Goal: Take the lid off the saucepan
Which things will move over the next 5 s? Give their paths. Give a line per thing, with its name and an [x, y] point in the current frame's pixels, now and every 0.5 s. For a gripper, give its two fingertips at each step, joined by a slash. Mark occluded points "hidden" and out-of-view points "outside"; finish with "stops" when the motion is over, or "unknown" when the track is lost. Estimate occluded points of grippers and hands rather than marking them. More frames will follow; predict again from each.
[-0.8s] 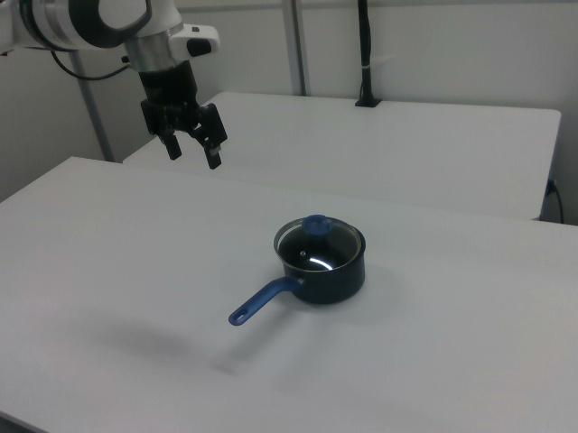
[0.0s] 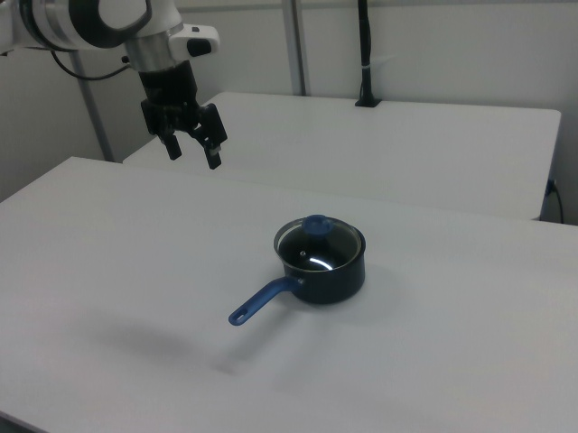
glass lid with blue knob: [318, 244] [318, 244] [318, 244] [318, 244] [318, 244] [276, 225] [234, 209] [206, 255] [182, 297] [188, 300] [194, 303]
gripper: [216, 166]/[179, 159] [240, 170]/[202, 162] [324, 190]/[289, 178] [339, 230]/[315, 209] [334, 236]/[315, 220] [324, 233]/[310, 220] [258, 202]/[242, 193] [185, 255]/[167, 253] [206, 285]/[189, 284] [217, 266]/[192, 265] [198, 198]/[177, 194]

